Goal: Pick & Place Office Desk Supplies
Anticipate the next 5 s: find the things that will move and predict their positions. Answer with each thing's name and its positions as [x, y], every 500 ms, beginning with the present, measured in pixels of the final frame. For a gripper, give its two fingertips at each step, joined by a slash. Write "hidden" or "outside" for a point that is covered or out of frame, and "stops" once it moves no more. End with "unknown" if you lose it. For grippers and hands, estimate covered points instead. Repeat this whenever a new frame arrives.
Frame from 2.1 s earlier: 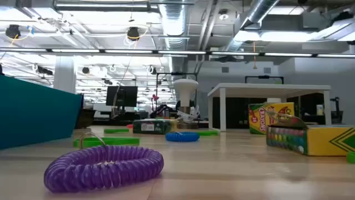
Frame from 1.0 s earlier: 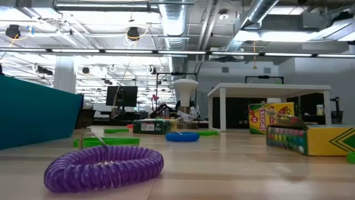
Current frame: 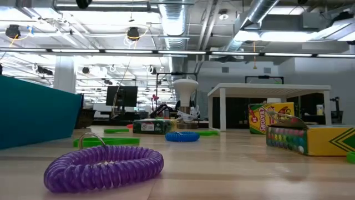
yellow crayon box: [271, 118] [271, 118] [271, 118] [271, 118] [271, 118] [271, 118] [271, 118] [271, 118] [258, 76] hidden hidden
robot's right gripper: outside outside outside [274, 11]/[273, 21] [268, 51]/[271, 56] [277, 87]/[282, 86] [275, 112]/[278, 110] [280, 118]/[282, 118] [269, 81]/[269, 85] outside outside

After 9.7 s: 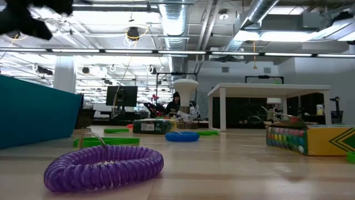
robot's left gripper: outside outside outside outside [229, 35]/[243, 0] [266, 77]/[290, 45] [245, 109]/[272, 82] [256, 130]/[281, 105] [265, 121]/[282, 103] stops
robot's right gripper: outside outside/[267, 8] [326, 4]/[334, 28] [332, 17]/[352, 43] outside outside outside outside outside outside outside

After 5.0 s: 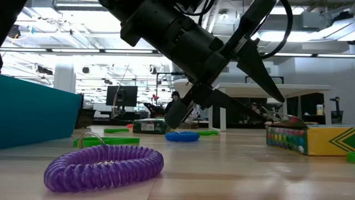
yellow crayon box with open flap: [314, 138] [326, 139] [319, 136] [287, 115] [191, 32] [83, 16] hidden hidden hidden hidden hidden
robot's left gripper: [264, 120]/[280, 102] [302, 135]/[319, 116] [302, 132]/[303, 131] [264, 72]/[264, 72] outside outside outside outside outside [14, 63]/[24, 59] outside

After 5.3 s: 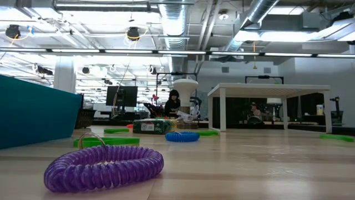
robot's left gripper: outside outside outside outside outside outside outside outside [151, 42]/[151, 42] [146, 80]/[149, 78] [143, 112]/[165, 104]
robot's right gripper: outside outside outside outside outside outside outside outside outside outside/[243, 9] outside

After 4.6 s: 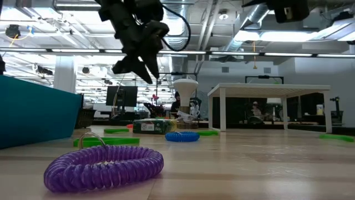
green and yellow crayon box: [154, 126] [154, 126] [154, 126] [157, 126] [161, 126] [172, 98] [95, 29] hidden hidden hidden hidden
robot's left gripper: [151, 84]/[157, 79] [142, 112]/[164, 104] [144, 114]/[158, 109] [142, 127]/[155, 120] [153, 123]/[156, 121] [166, 102]/[166, 102] [108, 24]/[108, 24] outside outside outside [76, 39]/[68, 13]
robot's right gripper: outside/[244, 4] outside outside outside outside outside outside outside outside outside outside

